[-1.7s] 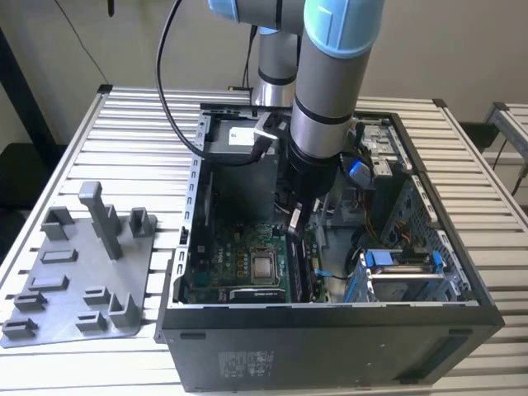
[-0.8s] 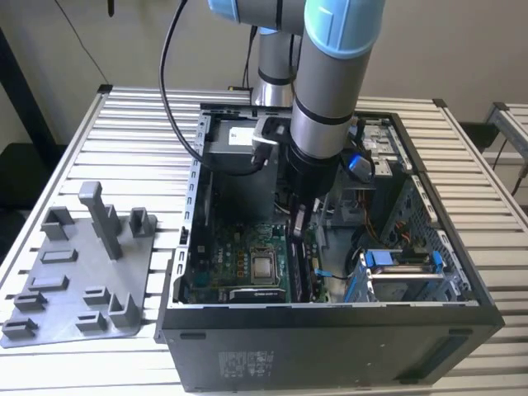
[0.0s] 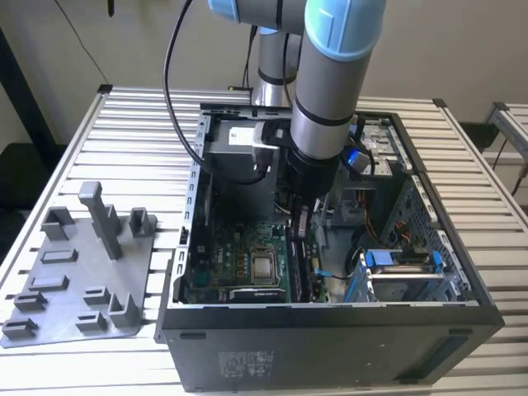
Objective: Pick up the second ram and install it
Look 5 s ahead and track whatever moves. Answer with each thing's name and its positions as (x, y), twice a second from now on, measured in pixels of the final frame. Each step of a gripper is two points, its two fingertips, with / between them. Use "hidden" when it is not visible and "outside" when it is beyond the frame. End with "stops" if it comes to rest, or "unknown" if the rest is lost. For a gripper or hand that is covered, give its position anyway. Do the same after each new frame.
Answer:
black robot gripper: (299, 243)/(301, 239) (300, 244)/(301, 240) (300, 245)/(300, 241) (300, 245)/(300, 241) (300, 246)/(300, 242) (301, 246)/(300, 242) (301, 248)/(300, 244) (300, 252)/(300, 248) stops

